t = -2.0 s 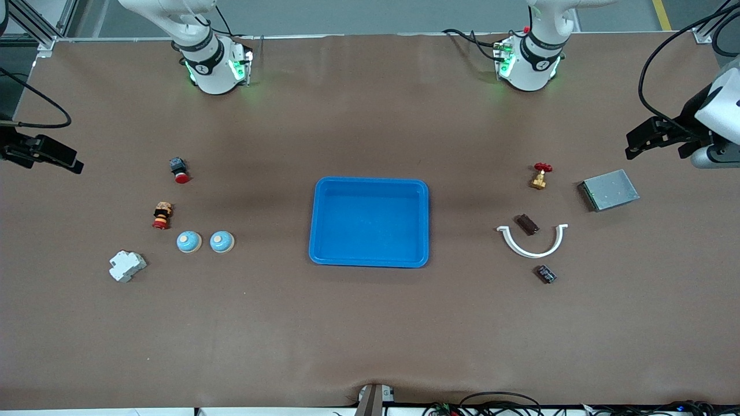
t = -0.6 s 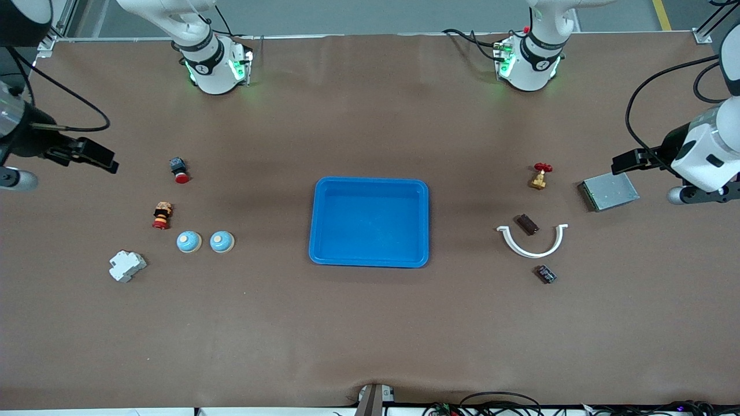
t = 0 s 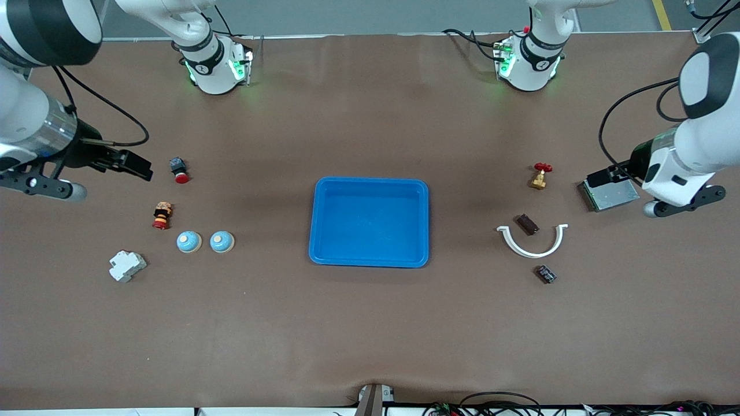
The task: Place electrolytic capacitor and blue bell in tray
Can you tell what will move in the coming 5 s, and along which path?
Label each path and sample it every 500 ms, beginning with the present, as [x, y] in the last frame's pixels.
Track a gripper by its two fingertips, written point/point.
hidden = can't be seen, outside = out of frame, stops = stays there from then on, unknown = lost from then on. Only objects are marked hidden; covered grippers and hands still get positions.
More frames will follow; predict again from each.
dark brown cylindrical capacitor: [527, 224] [527, 224] [527, 224] [527, 224] [527, 224] [528, 225] [531, 226] [530, 227] [510, 227] [475, 223] [437, 211]
robot's left gripper: [591, 182]/[628, 171] [568, 197]/[600, 182] [547, 222]/[570, 206] [534, 234]/[554, 220] [530, 232]/[545, 220] [527, 231]/[541, 220] [527, 230]/[535, 223] [532, 234]/[541, 228] [513, 235]/[520, 227] [474, 232]/[481, 223] [435, 218]/[442, 209]
robot's right gripper: [108, 168]/[149, 176] [134, 189]/[171, 196] [155, 200]/[189, 207] [175, 211]/[207, 218] [193, 226]/[224, 233] [200, 234]/[231, 238] [192, 238]/[223, 238] [198, 240]/[228, 239] [201, 241]/[231, 240] stops

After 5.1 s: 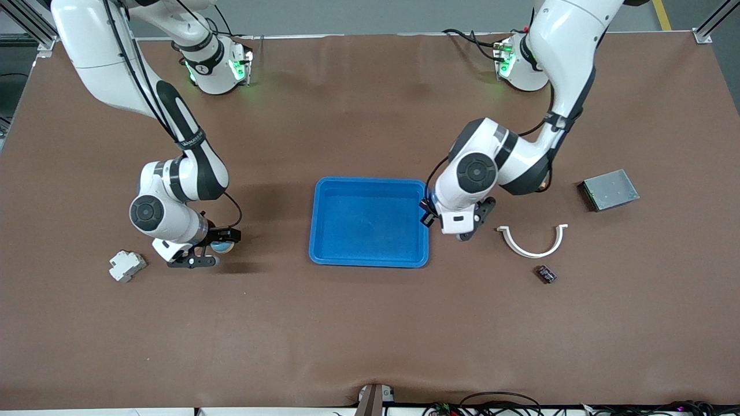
light blue bell: [222, 242] [222, 242] [222, 241] [225, 236] [261, 222] [303, 208] [324, 208] [335, 209] [341, 208] stops
dark brown cylindrical capacitor: [428, 208] [410, 206] [404, 207] stops
robot's left gripper: [428, 214]/[435, 205] [411, 212]/[417, 203] [404, 213]/[410, 203] [401, 225]/[415, 200] [439, 248]/[454, 221] [504, 260]/[527, 235] [551, 266]/[572, 246] [544, 277]/[559, 263] [539, 282]/[552, 269] [537, 281]/[550, 268] [543, 278]/[550, 271]
robot's right gripper: [206, 241]/[235, 239] [210, 241]/[234, 240] [211, 243]/[231, 240] [210, 235]/[230, 233] [255, 214]/[277, 217] [295, 199]/[316, 206] [313, 202]/[333, 208] [325, 203]/[344, 208] [331, 202]/[350, 207] [332, 202]/[351, 207] [331, 201]/[356, 207]

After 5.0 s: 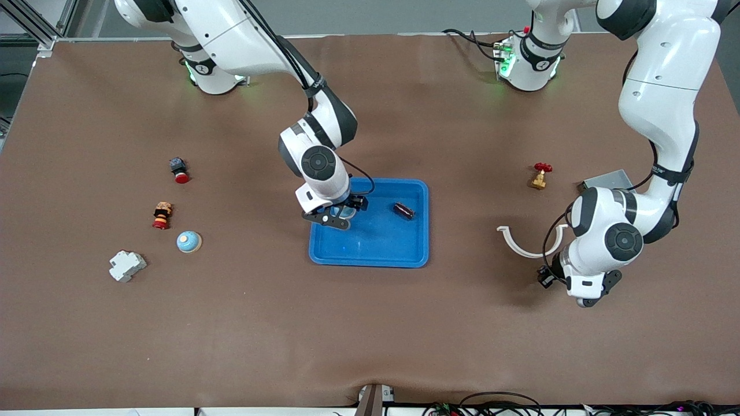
black electrolytic capacitor: [545, 274] [540, 276] [517, 276] [478, 268] [435, 255] [408, 245] [400, 241] stops
robot's left gripper: [542, 278]/[550, 271] [541, 281]/[548, 274] [513, 281]/[521, 274] [475, 277]/[482, 268] [426, 260]/[432, 250] [402, 246]/[408, 237] [400, 244]/[406, 234] [396, 254]/[411, 228] [438, 267]/[455, 238] [503, 249]/[527, 220] [575, 236]/[602, 209]
robot's right gripper: [330, 200]/[357, 207] [318, 190]/[349, 197] [241, 196]/[278, 193] [178, 194]/[218, 183] [136, 210]/[171, 196] [151, 220]/[183, 204] [163, 238]/[189, 217] [166, 251]/[191, 229] [169, 253]/[193, 231] [174, 251]/[197, 230] [176, 250]/[199, 229]

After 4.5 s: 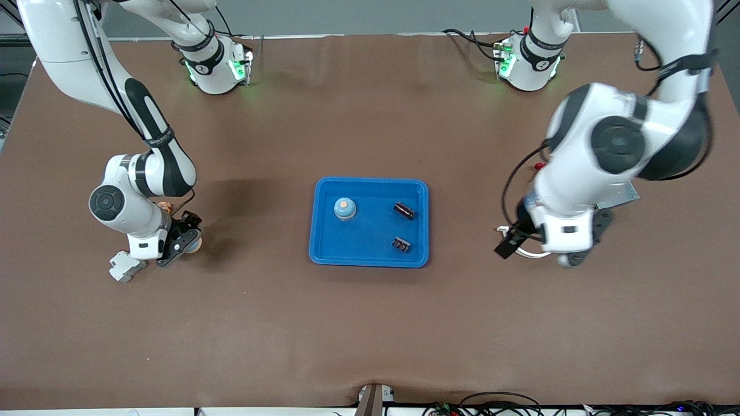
light blue bell: [188, 242] [188, 242] [188, 242] [188, 239] [189, 237] [232, 228] [277, 226] [312, 234] [321, 234] [331, 235] [338, 236]
robot's left gripper: [500, 251]/[524, 221] [574, 237]/[601, 210] [613, 209]/[649, 190] [628, 197]/[665, 178] [650, 194]/[692, 181] [660, 191]/[703, 178] [664, 185]/[709, 174] [663, 183]/[709, 174] [654, 169]/[704, 163] [648, 162]/[698, 158] [644, 154]/[695, 152]
robot's right gripper: [173, 251]/[196, 230] [176, 250]/[199, 229] [180, 248]/[197, 233] [180, 246]/[196, 231] [178, 241]/[198, 227] [222, 225]/[247, 220] [264, 222]/[288, 223] [305, 229]/[328, 232] [321, 228]/[343, 231] [326, 229]/[347, 231] [327, 231]/[348, 233]

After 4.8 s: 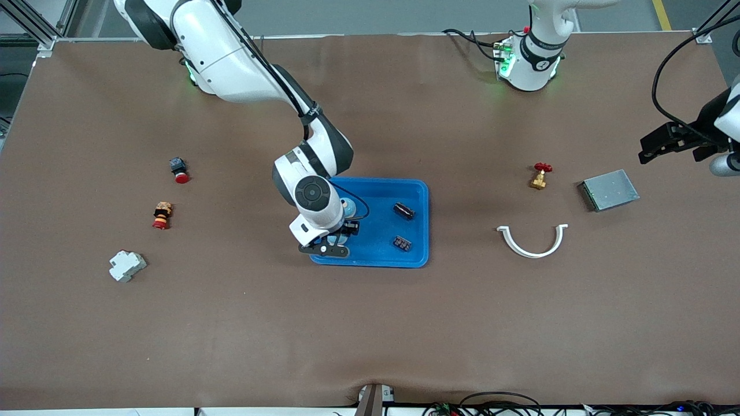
robot's left gripper: [643, 160]/[692, 157] [638, 136]/[689, 135] [635, 137]/[685, 138] stops
robot's right gripper: [327, 231]/[348, 233] [327, 232]/[348, 234] [323, 232]/[353, 235] [316, 224]/[347, 227] [282, 190]/[318, 195] [239, 159]/[278, 164] [173, 152]/[214, 156] [101, 167]/[140, 171] [68, 171]/[108, 178] [37, 162]/[81, 169] [27, 174]/[72, 178]

